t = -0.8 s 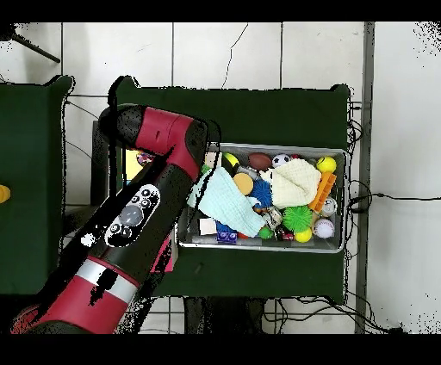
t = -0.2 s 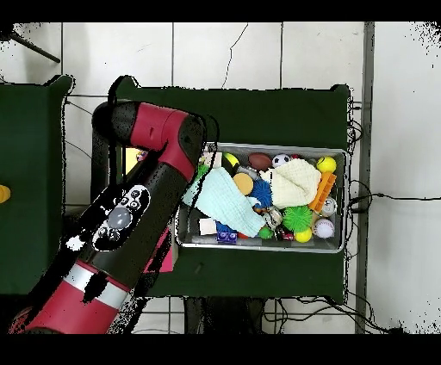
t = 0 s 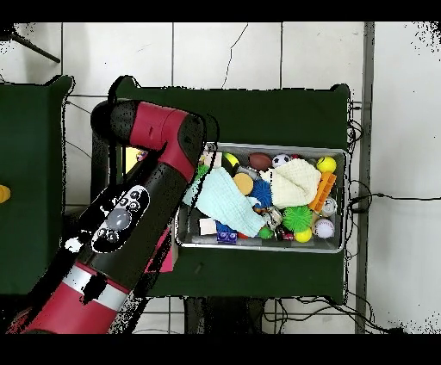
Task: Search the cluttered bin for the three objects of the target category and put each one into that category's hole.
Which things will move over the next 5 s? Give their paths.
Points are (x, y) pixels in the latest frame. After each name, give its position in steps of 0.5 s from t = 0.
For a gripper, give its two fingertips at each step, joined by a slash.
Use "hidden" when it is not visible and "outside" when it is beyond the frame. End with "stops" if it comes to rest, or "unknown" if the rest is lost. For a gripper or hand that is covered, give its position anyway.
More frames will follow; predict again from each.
gripper: (199, 144)/(199, 144) (197, 141)/(197, 141) (183, 144)/(183, 144) (167, 130)/(167, 130) (142, 101)/(142, 101) (142, 106)/(142, 106) (154, 114)/(154, 114) (159, 129)/(159, 129) (155, 148)/(155, 148) (153, 156)/(153, 156) (147, 157)/(147, 157)

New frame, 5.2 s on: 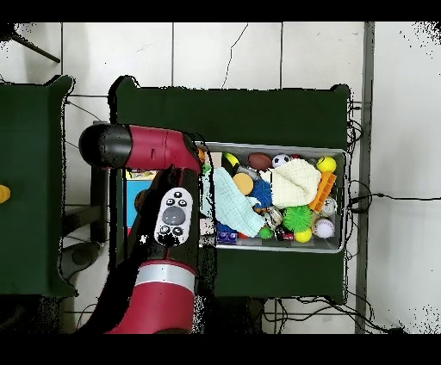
gripper: (146, 155)/(146, 155) (147, 154)/(147, 154) (148, 153)/(148, 153) (149, 152)/(149, 152) (153, 151)/(153, 151) (153, 151)/(153, 151) (158, 152)/(158, 152) (157, 153)/(157, 153) (156, 142)/(156, 142) (152, 129)/(156, 145) (159, 135)/(163, 152)

